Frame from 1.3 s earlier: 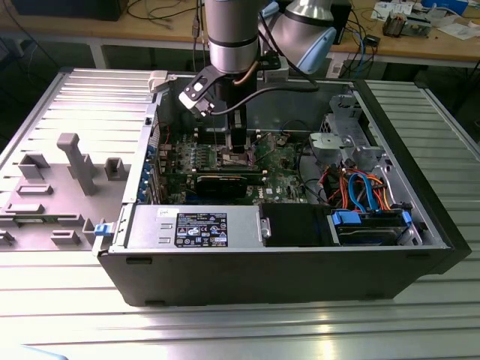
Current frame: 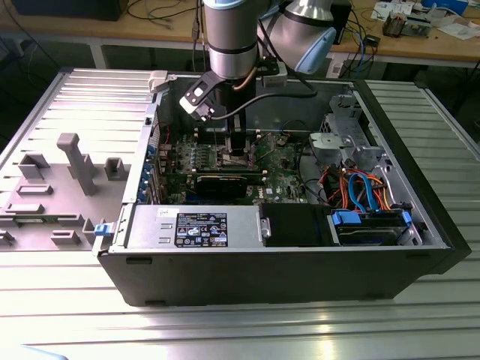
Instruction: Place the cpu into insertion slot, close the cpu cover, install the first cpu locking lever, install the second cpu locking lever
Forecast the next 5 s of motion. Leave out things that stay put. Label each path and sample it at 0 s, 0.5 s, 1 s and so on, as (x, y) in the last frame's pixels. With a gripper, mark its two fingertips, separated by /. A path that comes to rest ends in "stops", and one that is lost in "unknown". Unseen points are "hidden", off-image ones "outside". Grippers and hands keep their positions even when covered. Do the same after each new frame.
gripper: (238, 154)/(236, 139) (238, 155)/(236, 140) (238, 156)/(236, 141) (238, 156)/(236, 141) (238, 156)/(236, 141) (237, 157)/(236, 143) (237, 158)/(235, 143) (235, 160)/(234, 146) (234, 163)/(233, 148) stops

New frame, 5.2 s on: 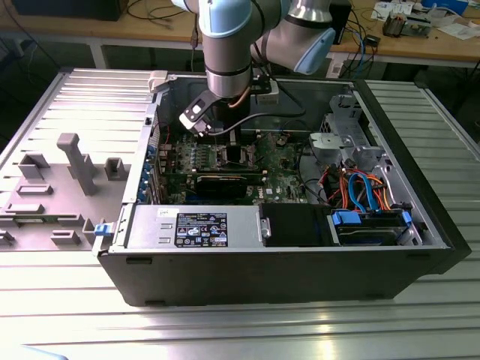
gripper: (234, 166)/(233, 151) (235, 166)/(234, 151) (235, 166)/(233, 150) (235, 165)/(234, 148) (235, 159)/(234, 145) (235, 153)/(235, 149) stops

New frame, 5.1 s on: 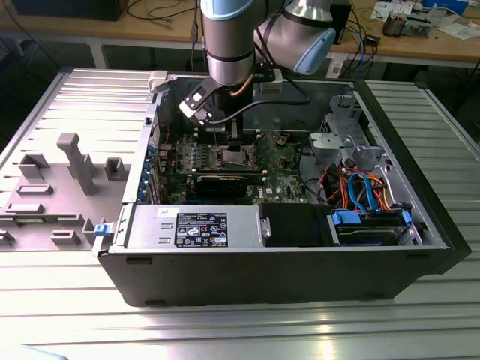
gripper: (235, 150)/(235, 150) (235, 149)/(235, 149) (235, 147)/(235, 147) (235, 145)/(235, 145) (235, 145)/(235, 145) (235, 145)/(235, 145) (235, 143)/(235, 143) (236, 142)/(236, 142) (235, 142)/(235, 142) (234, 138)/(234, 138) (234, 136)/(234, 136)

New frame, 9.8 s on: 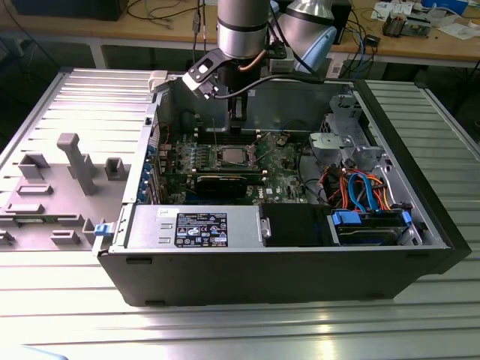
gripper: (235, 132)/(235, 132) (235, 132)/(235, 132) (236, 132)/(236, 132) (236, 132)/(236, 132) (236, 129)/(236, 129) (237, 125)/(237, 125) (237, 123)/(237, 123) stops

